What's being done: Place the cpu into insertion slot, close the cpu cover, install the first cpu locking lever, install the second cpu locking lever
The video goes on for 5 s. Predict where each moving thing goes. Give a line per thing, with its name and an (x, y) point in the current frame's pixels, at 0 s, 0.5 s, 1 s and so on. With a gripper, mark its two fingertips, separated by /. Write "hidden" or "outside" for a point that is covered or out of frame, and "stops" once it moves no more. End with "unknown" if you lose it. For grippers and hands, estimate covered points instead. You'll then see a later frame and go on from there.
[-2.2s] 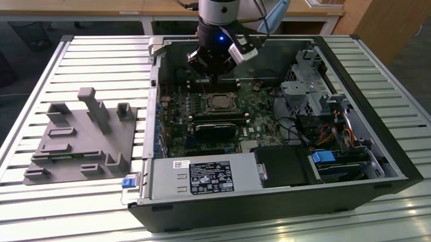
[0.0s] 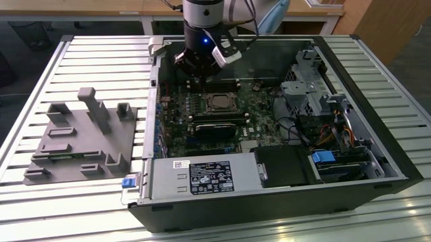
gripper: (205, 101)/(205, 101) (203, 101)/(203, 101) (201, 101)/(200, 101) (198, 102)/(197, 102) (195, 101)/(195, 101) (195, 98)/(195, 98) (195, 97)/(195, 97) (195, 96)/(195, 96) (197, 95)/(197, 95) (200, 94)/(199, 94) (201, 94)/(201, 94)

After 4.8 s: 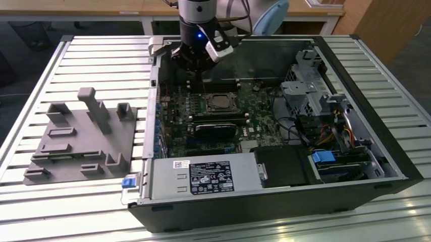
metal cpu locking lever: (203, 86) (204, 86) (205, 85) (206, 85) (208, 86) (213, 87) (217, 88) stops
gripper: (201, 94)/(201, 94) (202, 94)/(202, 94) (204, 94)/(204, 94) (205, 94)/(205, 94) (206, 94)/(205, 94) (207, 94)/(207, 94) (210, 94)/(210, 94) (215, 94)/(214, 94) (215, 94)/(215, 94) stops

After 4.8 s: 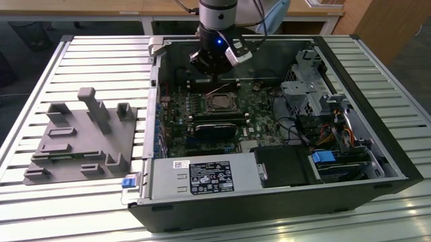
gripper: (217, 95)/(216, 96) (219, 96)/(219, 96) (221, 96)/(221, 96) (223, 97)/(223, 97) (223, 97)/(223, 97) (224, 97)/(223, 97) (225, 97)/(225, 97) (226, 98)/(226, 98) stops

